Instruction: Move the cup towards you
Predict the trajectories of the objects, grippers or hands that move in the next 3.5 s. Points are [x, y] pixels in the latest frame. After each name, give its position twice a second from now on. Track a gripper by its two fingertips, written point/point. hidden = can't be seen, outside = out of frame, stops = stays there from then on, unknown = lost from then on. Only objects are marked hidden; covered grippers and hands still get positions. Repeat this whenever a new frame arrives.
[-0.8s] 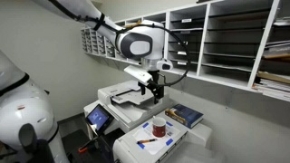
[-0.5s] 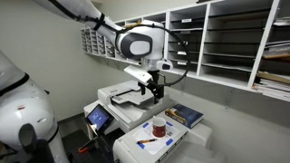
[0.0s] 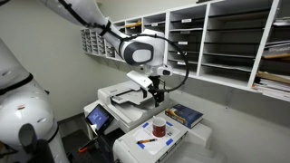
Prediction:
red and white mug: [159, 127] [159, 127] [159, 127] [159, 127] [157, 126] [147, 122] [144, 125] [144, 126]
gripper: [157, 106]/[146, 98] [161, 120]/[152, 112] [166, 131]/[158, 122] [164, 133]/[161, 129] [161, 130]/[160, 129] [152, 124]/[152, 124] [148, 128]/[147, 127] [148, 130]/[147, 128]

